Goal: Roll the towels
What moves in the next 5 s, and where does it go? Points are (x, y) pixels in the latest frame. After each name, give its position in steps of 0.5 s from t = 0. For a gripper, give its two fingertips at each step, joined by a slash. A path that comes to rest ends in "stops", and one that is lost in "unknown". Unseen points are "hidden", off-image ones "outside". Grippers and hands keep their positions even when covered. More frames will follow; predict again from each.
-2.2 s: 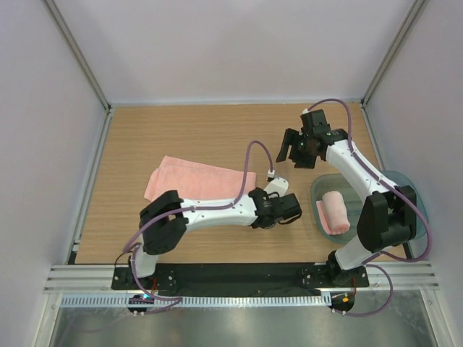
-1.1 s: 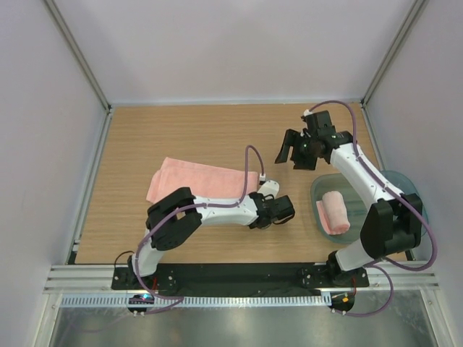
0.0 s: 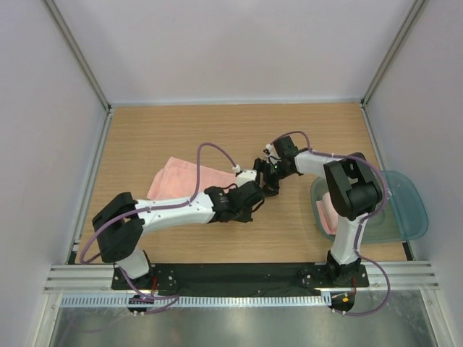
large pink towel: (200, 189) (200, 189) (202, 192) (204, 195) (199, 195) (194, 196) (193, 196) (195, 195) stops
robot's left gripper: (246, 214)/(247, 214) (243, 216)/(244, 216) (245, 215)/(246, 215) (228, 214)/(229, 214) (215, 220)/(216, 219) (207, 224)/(207, 224) (204, 227)/(205, 226) (192, 222)/(196, 219) (212, 201)/(217, 201) (223, 213)/(227, 213) (222, 213)/(227, 212)
robot's right gripper: (245, 191)/(256, 197) (249, 190)/(257, 194) (268, 163)/(287, 168) (266, 160)/(285, 165) (239, 179)/(252, 181) (225, 192)/(230, 193) (223, 200)/(227, 202) (225, 197)/(230, 198) (229, 195)/(234, 196) (230, 195)/(236, 196) (232, 189)/(247, 190)

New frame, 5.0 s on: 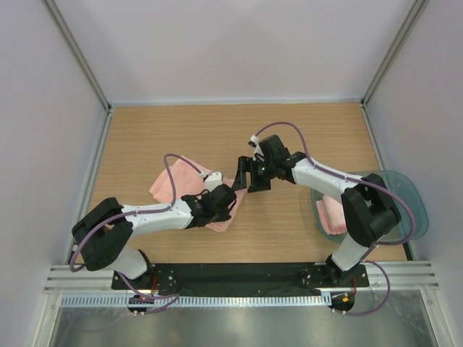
large pink towel: (197, 194) (196, 194) (194, 196) (195, 196) (203, 192) (206, 189) (208, 186) (213, 186) stops
robot's left gripper: (222, 213)/(227, 212) (222, 214)/(226, 213) (219, 216)/(224, 215) (222, 218)/(226, 217) (227, 219)/(233, 220) (235, 220)/(247, 227) (228, 220)/(239, 224) (235, 215)/(239, 216) (238, 221)/(241, 222) (235, 211)/(237, 210) (229, 208)/(230, 205)
robot's right gripper: (232, 190)/(248, 191) (232, 202)/(247, 206) (227, 202)/(232, 204) (232, 200)/(236, 201) (240, 195)/(244, 196) (244, 195)/(248, 196) (245, 195)/(248, 196) (248, 189)/(253, 190) (262, 177)/(274, 179) (262, 166)/(276, 169) (243, 185)/(254, 190)

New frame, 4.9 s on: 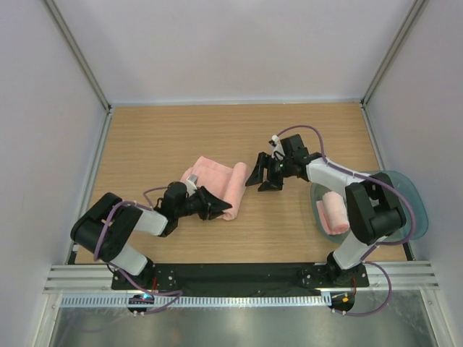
large pink towel: (216, 187) (213, 185) (215, 183) (216, 183) (214, 184) (212, 186) (212, 185) (213, 184) (219, 186) (236, 194) (237, 196)
robot's left gripper: (230, 208)/(231, 205) (222, 209)/(223, 206) (222, 208)/(223, 206) (221, 208)/(223, 205) (212, 205)/(218, 203) (221, 206)/(234, 209) (224, 210)/(240, 218) (219, 208)/(231, 213) (225, 206)/(230, 207) (235, 213)/(240, 213) (234, 214)/(238, 212)
robot's right gripper: (246, 184)/(258, 189) (233, 189)/(245, 194) (229, 184)/(240, 189) (230, 185)/(233, 187) (228, 187)/(232, 189) (228, 189)/(232, 191) (230, 193)/(234, 195) (229, 191)/(234, 193) (231, 187)/(244, 192) (248, 180)/(265, 185) (264, 160)/(283, 163)

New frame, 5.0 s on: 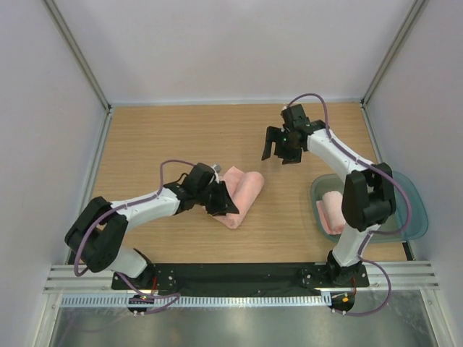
large pink towel: (237, 196) (231, 192) (229, 190) (228, 190) (228, 191) (228, 192) (228, 193) (228, 193) (229, 192) (228, 190) (226, 189)
robot's left gripper: (234, 213)/(238, 212) (228, 209)/(231, 206) (224, 208)/(227, 205) (222, 208)/(226, 204) (214, 203)/(226, 202) (219, 203)/(234, 208) (220, 209)/(236, 216) (221, 209)/(235, 215) (226, 210)/(238, 214) (227, 211)/(237, 209) (224, 209)/(229, 204)
robot's right gripper: (263, 159)/(282, 163) (248, 181)/(263, 187) (236, 181)/(248, 189) (234, 185)/(240, 188) (233, 185)/(239, 188) (232, 186)/(239, 189) (232, 187)/(238, 189) (231, 187)/(238, 189) (238, 185)/(255, 189) (242, 169)/(261, 174) (237, 177)/(253, 183)

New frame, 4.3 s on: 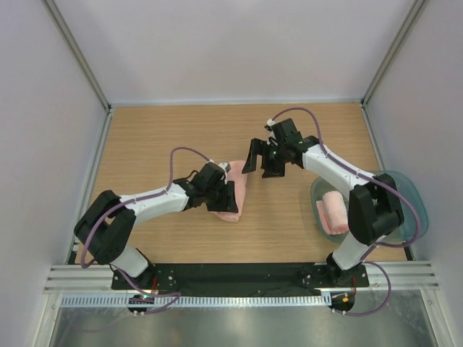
large pink towel: (229, 191) (227, 189) (225, 188) (222, 187) (219, 188) (264, 185) (324, 182) (324, 198) (273, 172) (279, 162) (280, 187)
small pink rolled towel: (333, 213) (333, 213) (333, 213) (333, 213) (333, 213) (333, 213) (333, 213) (325, 217) (274, 197) (268, 193) (260, 196)
translucent teal bin: (369, 207) (369, 207) (369, 207) (369, 207) (369, 207) (369, 207) (369, 207) (359, 202) (306, 186) (300, 183) (296, 187)
robot's left gripper: (227, 211)/(238, 211) (224, 210)/(230, 206) (223, 209)/(228, 205) (222, 211)/(225, 205) (220, 210)/(224, 204) (205, 206)/(214, 198) (192, 208)/(204, 202) stops
robot's right gripper: (243, 172)/(262, 176) (240, 176)/(257, 182) (231, 186)/(247, 191) (219, 187)/(233, 192) (218, 191)/(221, 192) (232, 182)/(237, 184) (321, 175)/(329, 178) (317, 195)/(325, 198) (270, 173)/(276, 178) (271, 162)/(275, 166) (289, 186)/(296, 187)

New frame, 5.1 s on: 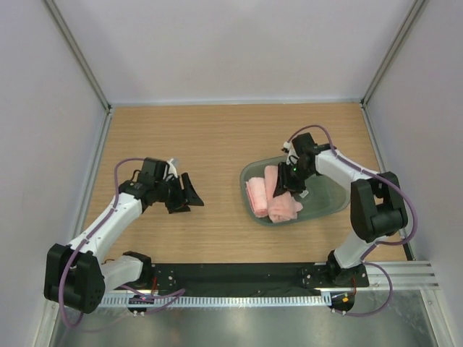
large pink towel: (281, 194) (267, 186) stops
small pink rolled towel: (258, 197) (245, 194) (239, 192) stops
translucent teal bin: (295, 189) (282, 188) (276, 188) stops
robot's left gripper: (191, 209)/(203, 203) (190, 209)/(202, 203) (190, 209)/(202, 204) (190, 210)/(202, 204) (190, 210)/(202, 205) (190, 210)/(201, 204) (190, 210)/(201, 204) (190, 210)/(201, 204) (182, 200)/(198, 195) (155, 182)/(179, 177) (155, 185)/(179, 179)
robot's right gripper: (276, 196)/(282, 197) (254, 180)/(258, 183) (261, 193)/(264, 196) (258, 193)/(267, 194) (266, 191)/(286, 192) (270, 200)/(274, 200) (264, 209)/(268, 209) (256, 185)/(271, 185) (274, 182)/(296, 181) (281, 190)/(305, 189) (281, 192)/(305, 191)

